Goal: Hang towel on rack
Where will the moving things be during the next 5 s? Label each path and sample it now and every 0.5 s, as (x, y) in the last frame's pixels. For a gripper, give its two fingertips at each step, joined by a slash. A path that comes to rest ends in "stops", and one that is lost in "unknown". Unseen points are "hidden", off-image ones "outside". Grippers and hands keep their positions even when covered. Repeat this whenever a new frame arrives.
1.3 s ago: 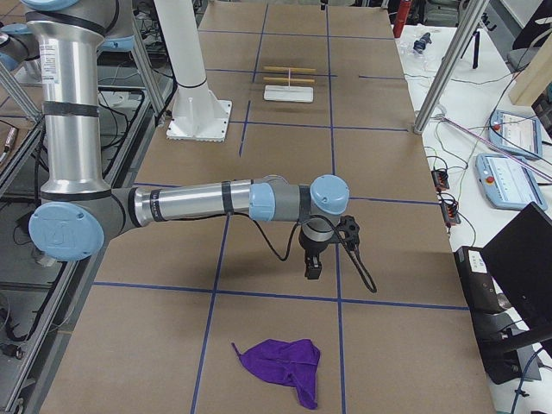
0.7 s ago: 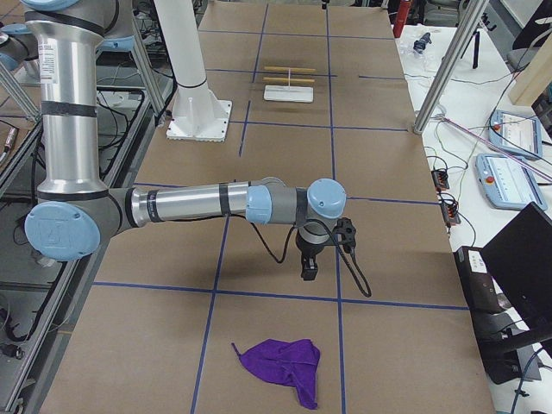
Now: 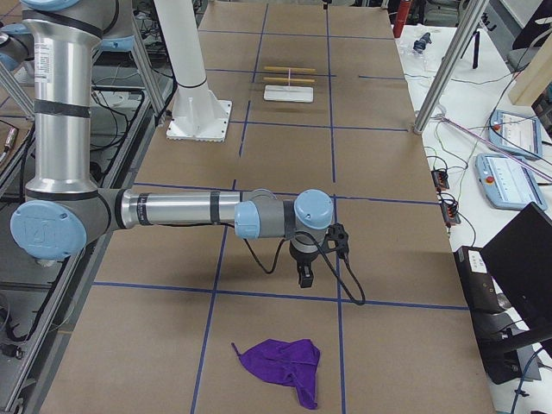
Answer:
purple towel: (285, 366) (285, 366) (285, 366) (285, 366) (285, 366) (285, 366) (296, 321) (302, 237) (306, 140) (302, 105) (294, 96)
robot's left gripper: (329, 4)/(325, 9) (331, 4)/(326, 10) (331, 4)/(326, 10) (331, 4)/(326, 10) (332, 4)/(327, 10) (332, 4)/(327, 10) (333, 5)/(327, 10) (331, 10)/(327, 14) (332, 25)/(333, 27) (316, 49)/(324, 50) (305, 59)/(316, 60)
robot's right gripper: (298, 253)/(303, 281) (294, 281)/(296, 311) (286, 311)/(287, 341) (280, 334)/(281, 362) (276, 347)/(277, 363) (284, 350)/(284, 350) (311, 285)/(311, 286) (314, 181)/(314, 182) (308, 97)/(308, 98) (296, 69)/(296, 70) (291, 63)/(291, 63)

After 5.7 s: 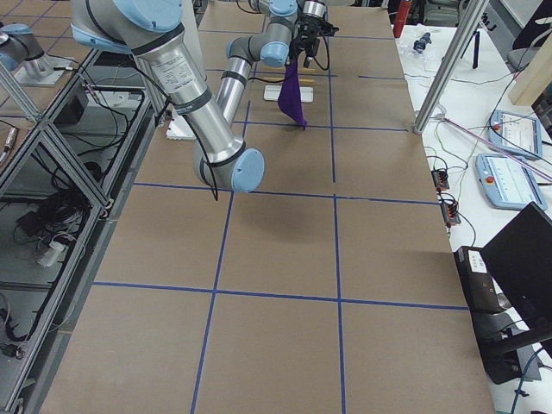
purple towel: (292, 97) (292, 97) (292, 97) (292, 97) (292, 97) (299, 91) (304, 86) (304, 84) stops
robot's left gripper: (294, 66)/(305, 68) (292, 69)/(300, 71) (292, 71)/(297, 72) (294, 72)/(294, 72) (293, 71)/(293, 71) (295, 58)/(296, 58) (300, 42)/(300, 42) (300, 42)/(300, 42) (300, 46)/(302, 47) (301, 47)/(303, 48) (315, 36)/(313, 38)
robot's right gripper: (290, 62)/(290, 63) (290, 62)/(290, 63) (291, 62)/(291, 63) (291, 62)/(291, 63) (291, 61)/(291, 73) (295, 70)/(292, 92) (300, 80)/(297, 102) (300, 80)/(297, 103) (301, 82)/(298, 104) (307, 94)/(303, 116) (314, 144)/(312, 166)

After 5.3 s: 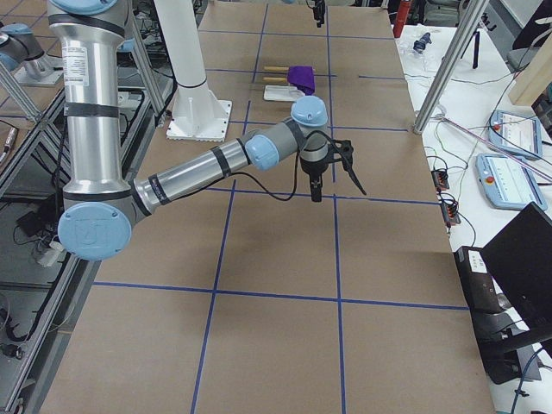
robot's left gripper: (322, 24)/(319, 27) (325, 3)/(321, 8) outside outside outside outside stops
robot's right gripper: (317, 178)/(318, 201) (308, 225)/(312, 252) (303, 240)/(308, 268) (301, 238)/(305, 267) (298, 237)/(302, 266) (298, 236)/(302, 265) stops

